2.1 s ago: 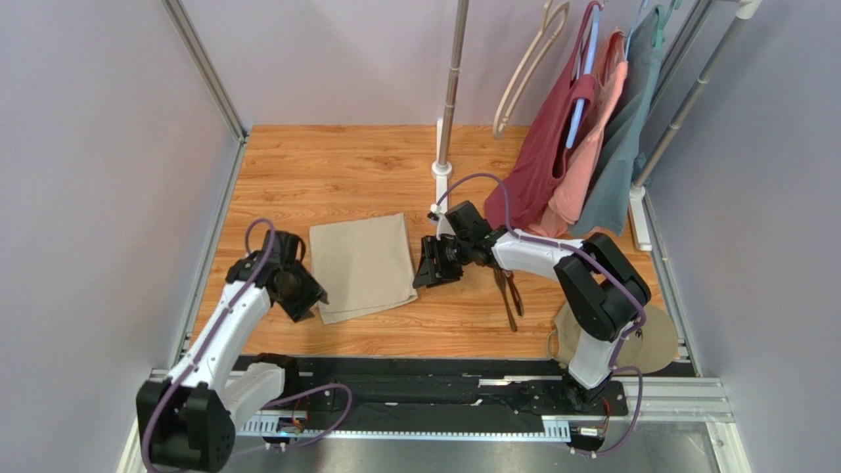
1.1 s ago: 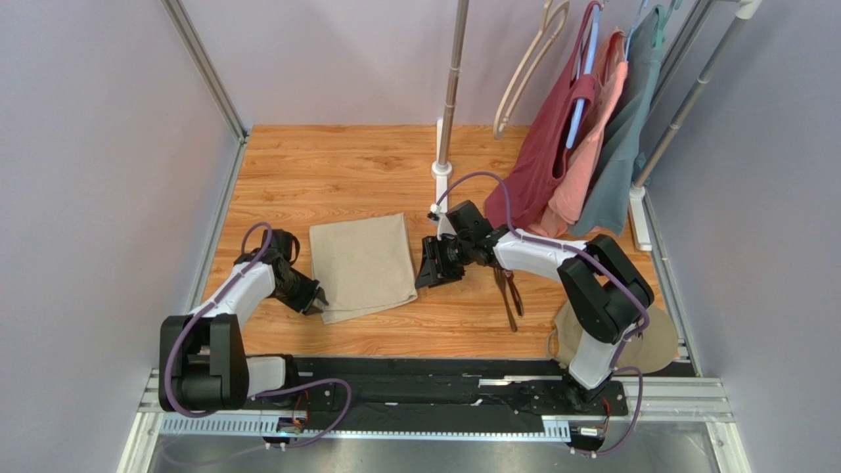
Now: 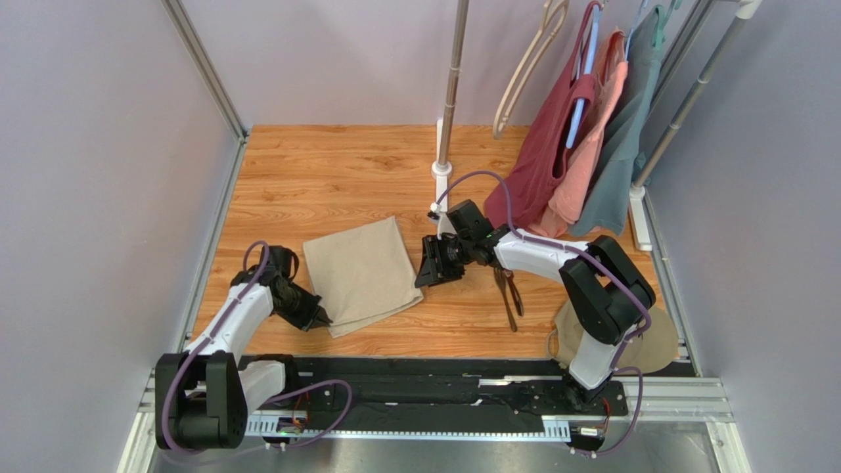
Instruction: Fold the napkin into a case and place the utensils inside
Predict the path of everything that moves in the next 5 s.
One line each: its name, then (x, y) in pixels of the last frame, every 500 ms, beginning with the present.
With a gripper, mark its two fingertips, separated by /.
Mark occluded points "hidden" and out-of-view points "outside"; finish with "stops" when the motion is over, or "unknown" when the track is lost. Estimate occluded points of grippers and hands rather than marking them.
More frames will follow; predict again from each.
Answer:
beige cloth napkin: (363, 276) (363, 276) (363, 276) (363, 276) (363, 276) (363, 276) (355, 271) (345, 267) (345, 267) (351, 267) (368, 265)
robot's left gripper: (329, 322)/(329, 322) (316, 291)/(328, 277) (293, 250)/(305, 242) (302, 250)/(313, 242) (304, 255)/(316, 246) (311, 252)/(312, 252) (305, 230)/(305, 230) (290, 245)/(304, 234) (298, 233)/(302, 231) (312, 236)/(312, 236) (315, 243)/(323, 238)
robot's right gripper: (416, 286)/(426, 285) (414, 275)/(429, 273) (401, 235)/(417, 234) (401, 237)/(417, 236) (402, 238)/(417, 237) (401, 239)/(417, 238) (401, 246)/(416, 245) (399, 247)/(415, 246) (378, 265)/(383, 264) (407, 281)/(408, 281) (423, 271)/(426, 270)

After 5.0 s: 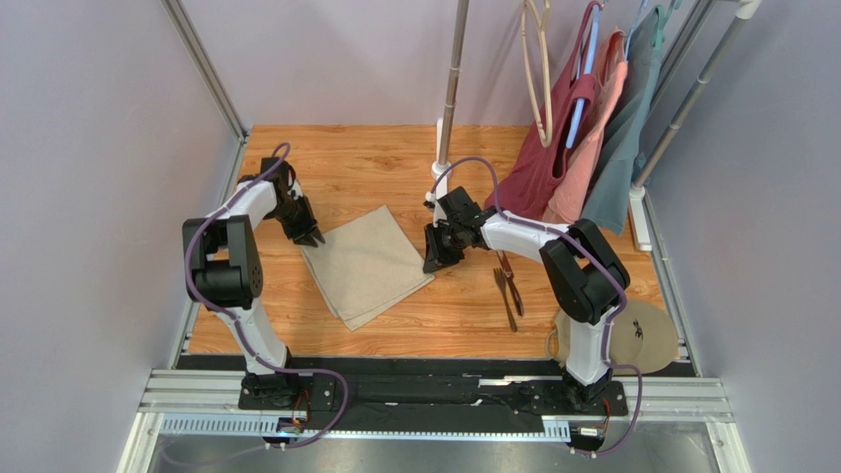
beige cloth napkin: (368, 265) (368, 265) (366, 266) (365, 258) (368, 257) (371, 256) (371, 259) (366, 269) (368, 270) (378, 268) (388, 265)
robot's left gripper: (317, 244)/(323, 241) (290, 240)/(305, 233) (293, 250)/(307, 245) (298, 250)/(298, 250) (304, 250)/(304, 250) (306, 249)/(306, 249) (307, 249)/(307, 249) (297, 250)/(297, 250) (305, 234)/(305, 234) (322, 226)/(322, 226) (333, 223)/(333, 223)
robot's right gripper: (424, 271)/(427, 271) (392, 262)/(400, 260) (375, 285)/(383, 281) (385, 281)/(396, 277) (364, 295)/(383, 276) (343, 309)/(358, 285) (357, 305)/(362, 297) (343, 314)/(343, 314) (349, 306)/(349, 305) (360, 305)/(360, 305) (369, 297)/(369, 297)

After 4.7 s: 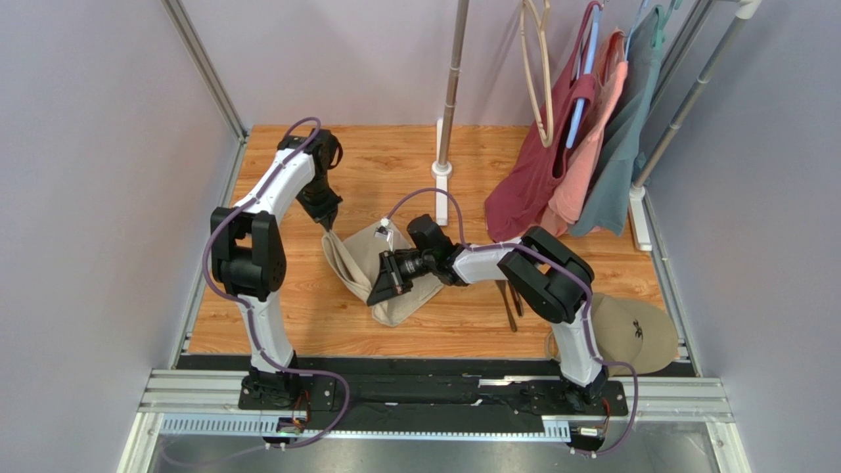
robot's left gripper: (327, 228)/(327, 228) (337, 216)/(337, 216) (322, 203)/(346, 193) (306, 280)/(332, 255) (339, 276)/(358, 250) (351, 268)/(351, 268) (336, 274)/(336, 274) (332, 269)/(332, 269) (365, 250)/(365, 250) (370, 256)/(370, 256) (382, 263)/(382, 263)
robot's right gripper: (367, 304)/(367, 304) (377, 286)/(377, 286) (380, 289)/(380, 289) (381, 292)/(382, 292) (377, 297)/(377, 297) (374, 298)/(374, 298) (361, 281)/(370, 281) (375, 276)/(375, 276) (373, 277)/(373, 277) (387, 271)/(387, 271) (390, 273)/(390, 273)

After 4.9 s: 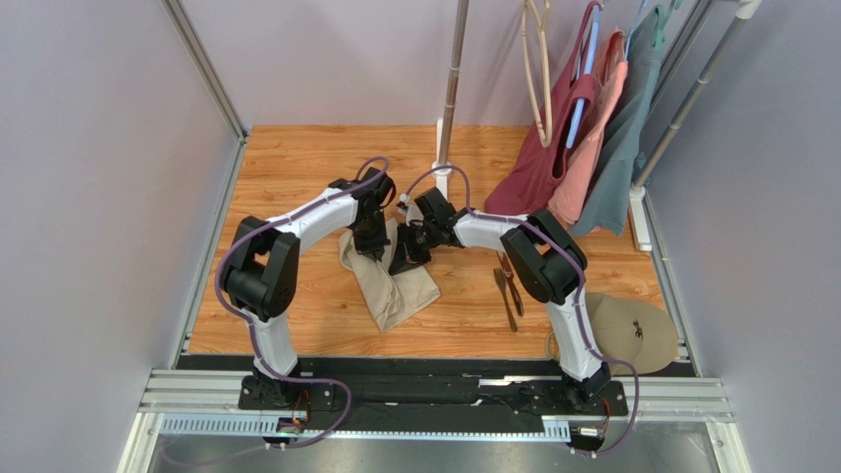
robot's left gripper: (380, 260)/(380, 260) (382, 265)/(382, 265) (382, 264)/(382, 264) (380, 263)/(380, 263) (366, 248)/(382, 247) (333, 242)/(343, 242) (341, 248)/(346, 248) (357, 240)/(357, 240) (360, 242)/(360, 242) stops
robot's right gripper: (390, 273)/(390, 273) (397, 270)/(397, 270) (396, 290)/(397, 290) (387, 300)/(387, 300) (388, 303)/(388, 303) (388, 303)/(388, 303) (388, 303)/(388, 303) (385, 299)/(385, 299) (383, 243)/(383, 243) (376, 243)/(376, 243) (371, 238)/(371, 238)

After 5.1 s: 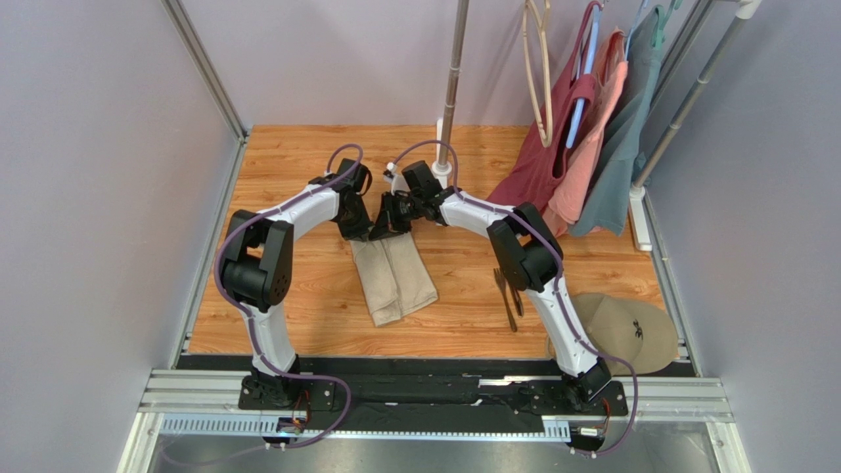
robot's left gripper: (365, 239)/(365, 239) (370, 237)/(370, 237) (376, 238)/(378, 237) (366, 218)/(369, 217) (362, 239)/(362, 239) (367, 238)/(367, 238) (376, 235)/(377, 234) (394, 230)/(394, 230) (411, 231)/(411, 231) (401, 229)/(401, 229) (386, 229)/(386, 229)
robot's right gripper: (371, 238)/(371, 238) (378, 239)/(378, 239) (387, 232)/(387, 232) (386, 226)/(388, 226) (364, 220)/(366, 220) (378, 226)/(378, 226) (387, 226)/(387, 226) (396, 216)/(404, 217) (421, 236)/(421, 236) stops

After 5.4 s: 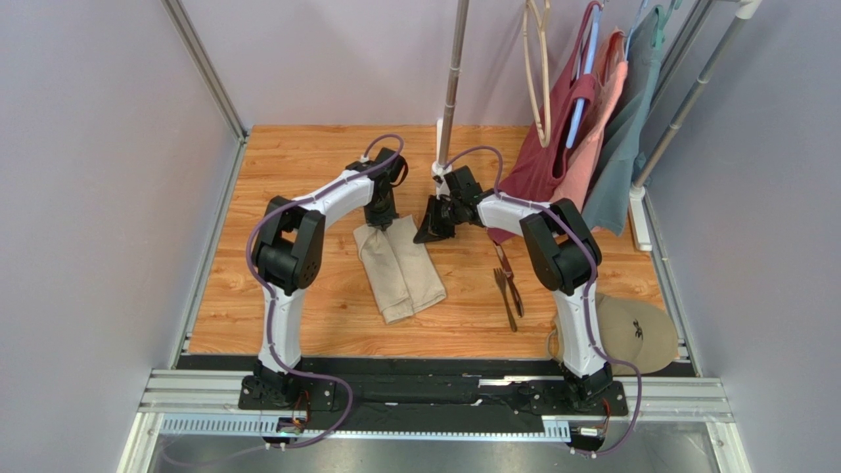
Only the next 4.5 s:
robot's left gripper: (384, 228)/(384, 228) (387, 230)/(387, 230) (385, 247)/(385, 247) (385, 250)/(385, 250) (379, 250)/(379, 250) (376, 286)/(376, 286) (378, 288)/(378, 288) (382, 302)/(382, 302) (383, 304)/(383, 304) (398, 263)/(410, 261)
robot's right gripper: (415, 241)/(415, 241) (413, 243)/(413, 243) (403, 260)/(403, 260) (395, 296)/(395, 296) (399, 299)/(399, 299) (378, 238)/(378, 238) (374, 239)/(374, 239) (379, 239)/(379, 239) (383, 235)/(383, 235) (399, 226)/(414, 228)

